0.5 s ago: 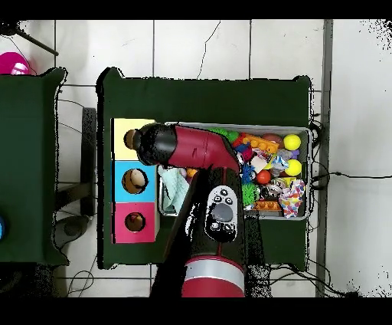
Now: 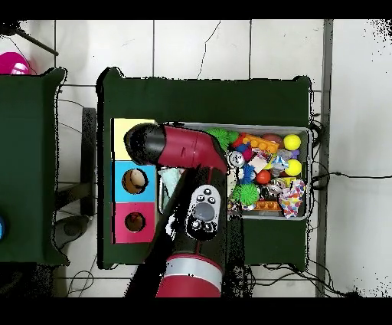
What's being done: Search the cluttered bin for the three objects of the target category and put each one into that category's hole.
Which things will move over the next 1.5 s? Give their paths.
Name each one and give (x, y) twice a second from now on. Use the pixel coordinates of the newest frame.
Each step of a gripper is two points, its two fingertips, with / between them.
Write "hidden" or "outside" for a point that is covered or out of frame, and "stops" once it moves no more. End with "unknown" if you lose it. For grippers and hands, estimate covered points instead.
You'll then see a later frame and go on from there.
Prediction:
gripper: (170, 154)/(170, 154) (156, 162)/(156, 162) (176, 153)/(176, 153) (193, 149)/(193, 149)

